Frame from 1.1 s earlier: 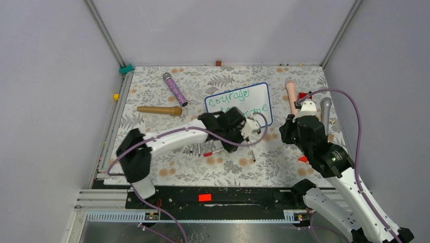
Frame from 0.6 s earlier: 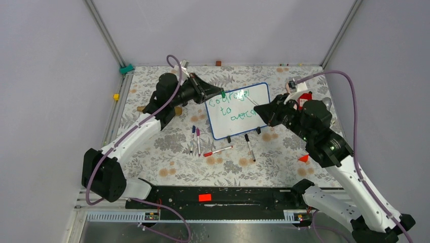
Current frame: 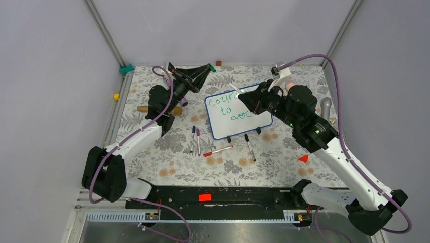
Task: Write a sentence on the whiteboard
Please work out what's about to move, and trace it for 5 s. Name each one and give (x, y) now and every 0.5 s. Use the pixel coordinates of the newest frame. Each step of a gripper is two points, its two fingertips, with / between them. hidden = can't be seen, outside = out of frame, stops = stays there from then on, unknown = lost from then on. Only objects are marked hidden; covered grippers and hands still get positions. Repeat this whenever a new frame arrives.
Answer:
white marker with green tip: (241, 92) (233, 85) (230, 82) (227, 81) (225, 80) (223, 76) (227, 70) (231, 72) (248, 78) (245, 93) hidden
green marker cap: (212, 68) (212, 69) (213, 69) (214, 70) (213, 70) (212, 66) (217, 59) (177, 50) hidden hidden hidden
robot's left gripper: (210, 66)/(210, 66) (210, 67)/(210, 67) (211, 68)/(210, 67) (212, 68)/(211, 68) (212, 71)/(212, 70) (211, 66)/(211, 65) (215, 61)/(215, 60) (225, 65)/(224, 65) (186, 72)/(186, 72) (149, 99)/(164, 85) (173, 120)/(187, 111)
robot's right gripper: (239, 95)/(241, 94) (234, 89)/(235, 88) (230, 86)/(232, 85) (228, 86)/(230, 86) (228, 86)/(229, 85) (225, 80)/(227, 80) (226, 76)/(228, 75) (227, 80)/(228, 79) (247, 85)/(249, 84) (245, 99)/(247, 99) (234, 139)/(235, 138)

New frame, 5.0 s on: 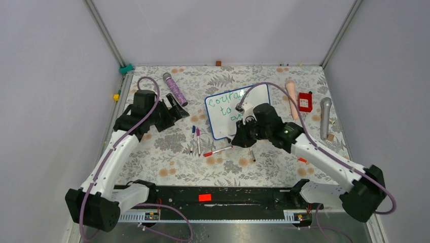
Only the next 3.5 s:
white marker with green tip: hidden hidden (225, 158) (217, 161) (215, 162) (219, 159) (227, 158) (234, 156)
robot's left gripper: (175, 123)/(188, 114) (185, 136)/(199, 129) (182, 137)/(197, 131) (171, 129)/(188, 126) (152, 129)/(170, 126) (146, 121)/(164, 119) (149, 116)/(167, 115) (149, 116)/(168, 115)
robot's right gripper: (232, 143)/(233, 142) (230, 152)/(231, 151) (226, 143)/(238, 138) (262, 132)/(277, 131) (288, 130)/(305, 133) (282, 123)/(297, 124) (281, 116)/(299, 118) (281, 115)/(300, 118)

